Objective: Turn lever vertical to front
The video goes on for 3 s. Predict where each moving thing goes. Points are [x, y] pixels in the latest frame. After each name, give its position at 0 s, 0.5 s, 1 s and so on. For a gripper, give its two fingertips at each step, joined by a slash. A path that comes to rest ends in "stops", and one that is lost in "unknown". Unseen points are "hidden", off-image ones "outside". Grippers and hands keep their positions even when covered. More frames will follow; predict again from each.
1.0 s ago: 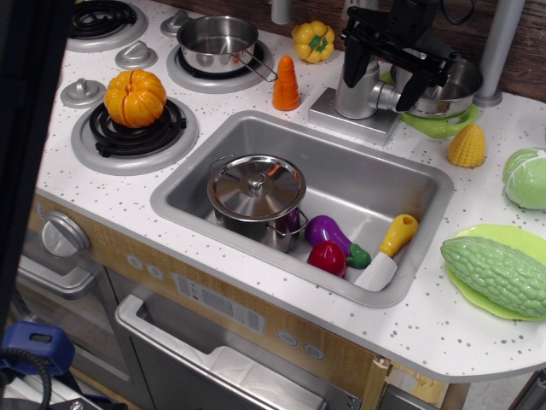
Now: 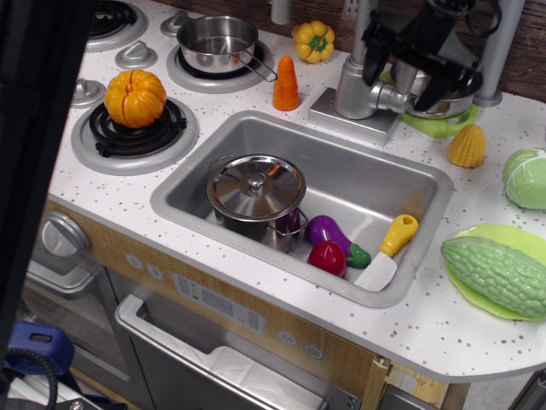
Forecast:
silver faucet lever: [404, 77] [404, 77] [404, 77] [403, 80] [395, 93] [393, 104] [391, 114]
black robot gripper: [369, 84]/[420, 110] [385, 64]/[430, 86] [393, 60]/[430, 76] [393, 65]/[422, 78] [381, 90]/[409, 100] [374, 113]/[404, 122] [371, 129]/[400, 137]

